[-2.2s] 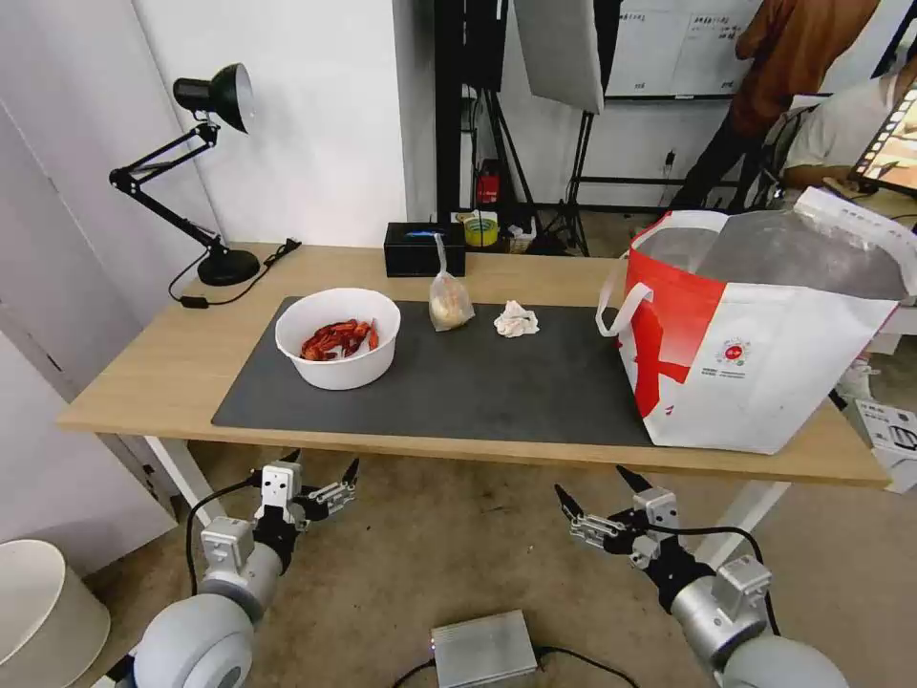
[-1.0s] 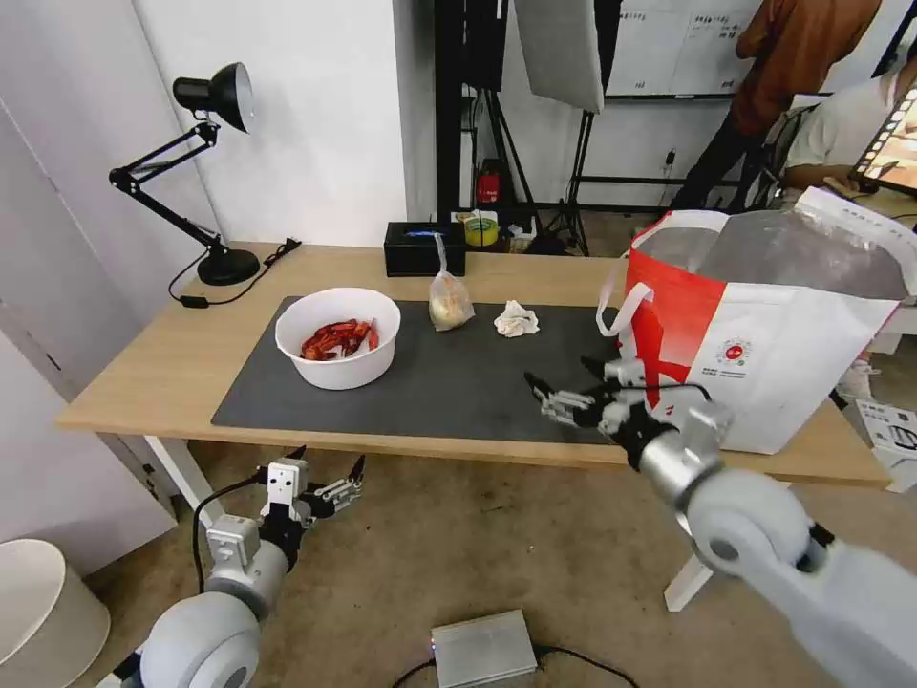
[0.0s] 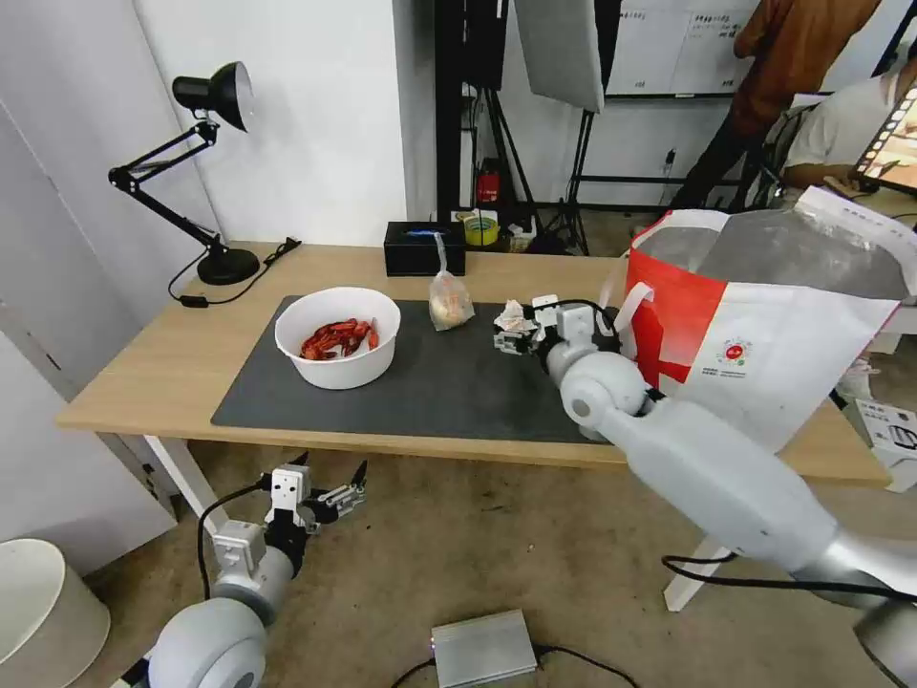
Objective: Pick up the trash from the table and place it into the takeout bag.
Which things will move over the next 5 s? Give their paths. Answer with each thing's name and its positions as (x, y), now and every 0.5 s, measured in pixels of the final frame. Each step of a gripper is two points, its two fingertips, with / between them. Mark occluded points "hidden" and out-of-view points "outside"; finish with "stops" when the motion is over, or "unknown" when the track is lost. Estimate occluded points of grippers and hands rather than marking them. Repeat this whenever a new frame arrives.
crumpled white tissue: (516, 320) hidden hidden hidden hidden hidden hidden hidden (527, 247) (563, 224) (653, 196)
robot's right gripper: (549, 318)/(497, 328) (537, 307)/(487, 315) (546, 301)/(497, 307) (545, 306)/(498, 313) (541, 314)/(494, 320) (538, 326)/(504, 328) (528, 327)/(521, 328) (515, 314)/(514, 315) (518, 284)/(517, 284) (545, 239)/(544, 239) (655, 211)/(653, 211)

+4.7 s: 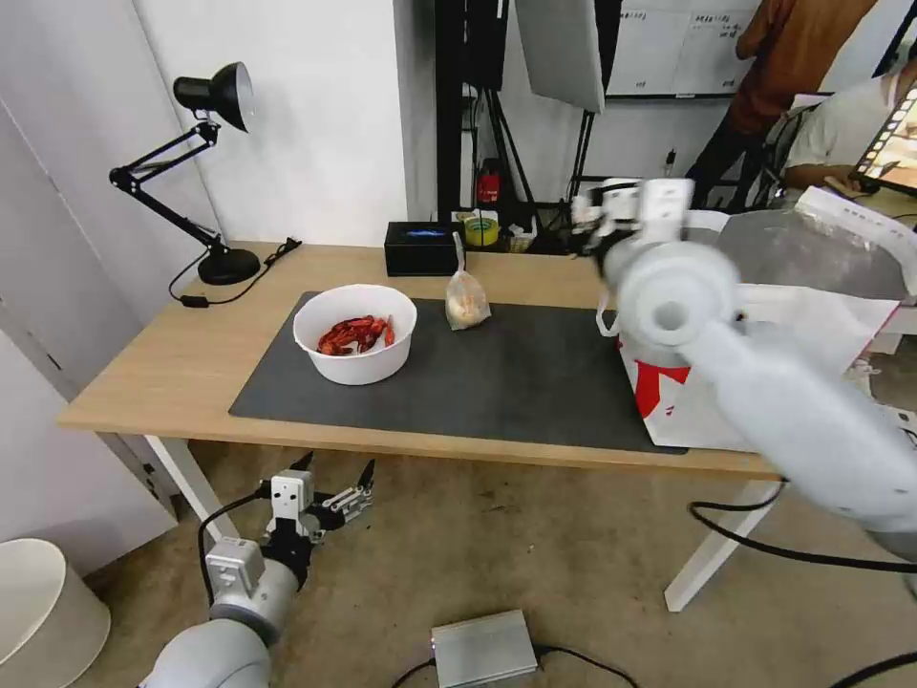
crumpled white tissue: (587, 209) (696, 188) (750, 227) (742, 242) hidden hidden hidden hidden hidden hidden hidden
robot's left gripper: (309, 457)/(373, 463) (321, 455)/(385, 463) (329, 454)/(393, 464) (329, 455)/(393, 464) (327, 455)/(392, 463) (315, 449)/(381, 456) (309, 445)/(375, 452) (310, 447)/(376, 454) (308, 449)/(374, 456) (296, 456)/(362, 464) (284, 457)/(351, 464)
robot's right gripper: (585, 226)/(583, 226) (697, 204)/(695, 204) (751, 246)/(749, 246) (755, 262)/(720, 255) (783, 227)/(710, 210) (721, 220)/(646, 223) (674, 332)/(602, 343) (671, 409)/(600, 419) (668, 465)/(598, 473) (663, 473)/(594, 481) (657, 471)/(589, 480)

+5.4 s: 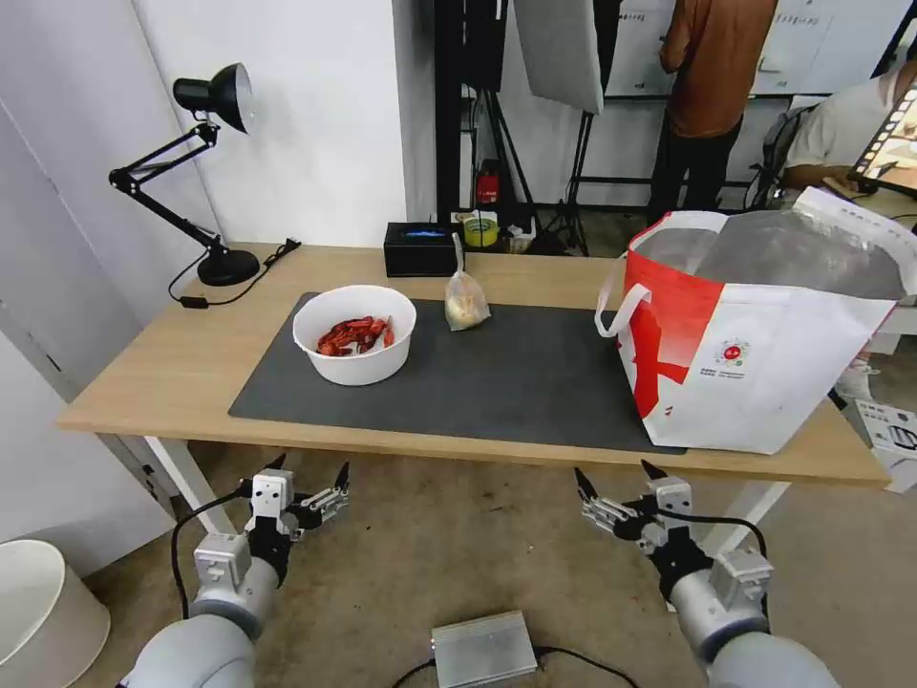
small plastic bag of food: (466, 295) (466, 295) (466, 295) (466, 295) (466, 295) (466, 295) (466, 295) (466, 296) (469, 292) (473, 278) (479, 266)
robot's right gripper: (645, 467)/(579, 476) (608, 374)/(550, 381) (553, 301)/(501, 307) (516, 272)/(466, 277) (500, 259)/(452, 264) (488, 273)/(441, 282) (491, 291)/(445, 301) (486, 302)/(442, 313) (484, 310)/(445, 320) (475, 307)/(459, 310) (475, 280)/(473, 280)

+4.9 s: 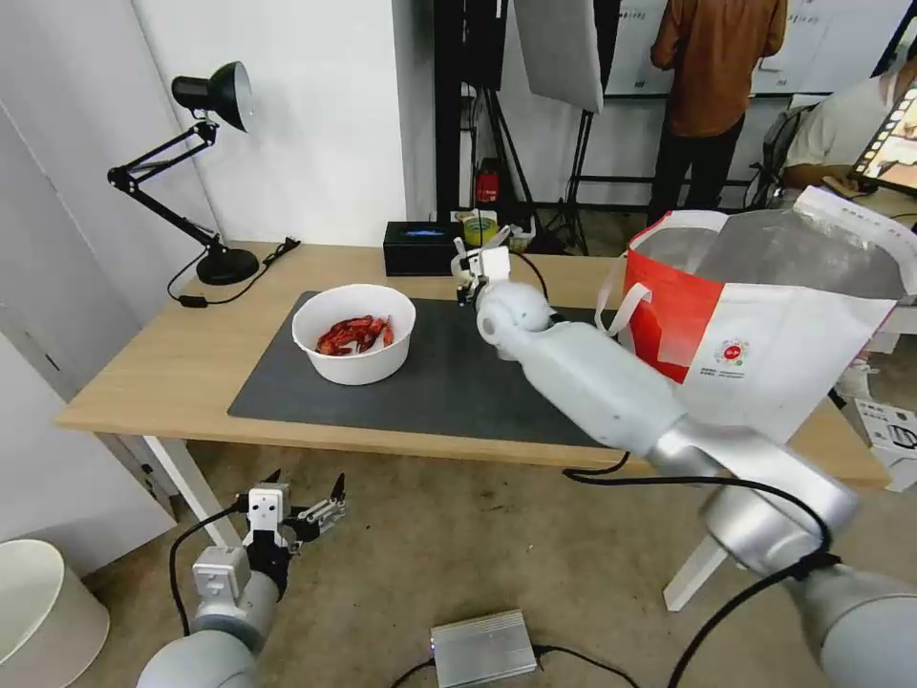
small plastic bag of food: (476, 267) (496, 268) (542, 281) (649, 248) (714, 206) (760, 205) (760, 224) (747, 237) hidden hidden hidden
robot's left gripper: (277, 474)/(344, 477) (273, 472)/(341, 473) (257, 478)/(328, 477) (272, 474)/(343, 475) (282, 473)/(352, 475) (290, 470)/(359, 473) (290, 472)/(359, 475) (290, 472)/(360, 475) (295, 469)/(364, 472) (290, 472)/(360, 474) (274, 472)/(345, 472)
robot's right gripper: (472, 283)/(470, 283) (493, 287)/(491, 288) (537, 302)/(535, 303) (641, 273)/(638, 273) (704, 234)/(701, 234) (755, 226)/(751, 226) (755, 249)/(752, 249) (757, 255)/(732, 254) (784, 258)/(714, 255) (779, 239)/(701, 233) (685, 246)/(614, 252)

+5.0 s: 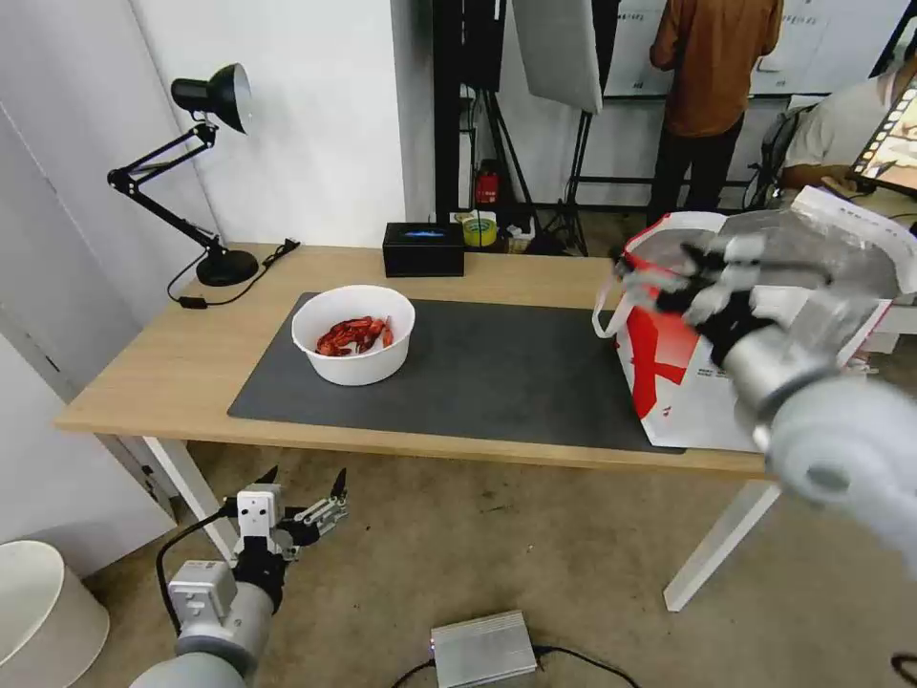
robot's left gripper: (274, 472)/(345, 472) (257, 469)/(329, 467) (251, 467)/(323, 464) (249, 466)/(321, 464) (248, 469)/(320, 466) (246, 469)/(319, 465) (225, 425)/(297, 414) (215, 367)/(281, 352) (236, 344)/(296, 330) (247, 338)/(304, 327) (264, 336)/(318, 327)
robot's right gripper: (685, 246)/(614, 252) (638, 364)/(573, 380) (638, 426)/(574, 444) (651, 462)/(586, 476) (652, 476)/(588, 487) (651, 485)/(586, 496) stops

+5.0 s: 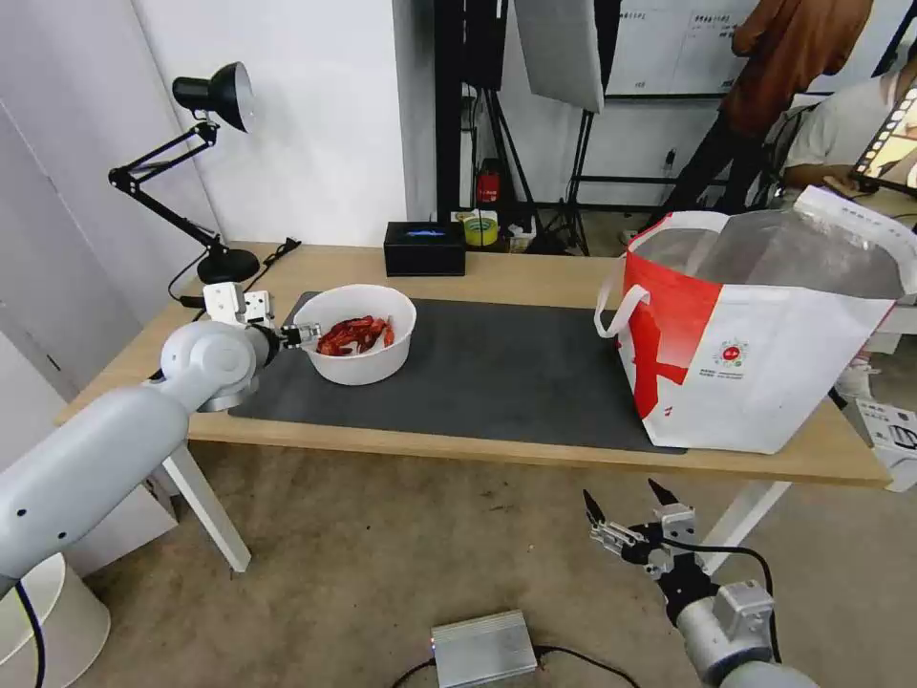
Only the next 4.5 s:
white bowl of crayfish shells: (355, 334) (359, 335) (362, 337) (365, 338) (371, 331) (376, 324) (381, 317) (427, 316) (482, 313) (519, 308)
robot's left gripper: (264, 336)/(318, 327) (270, 345)/(325, 337) (294, 345)/(323, 341) (311, 344)/(311, 344) (309, 339)/(309, 339) (303, 313)/(303, 313) (322, 293)/(322, 292) (370, 283)/(370, 283) (426, 282)/(426, 282) (458, 273)/(459, 273)

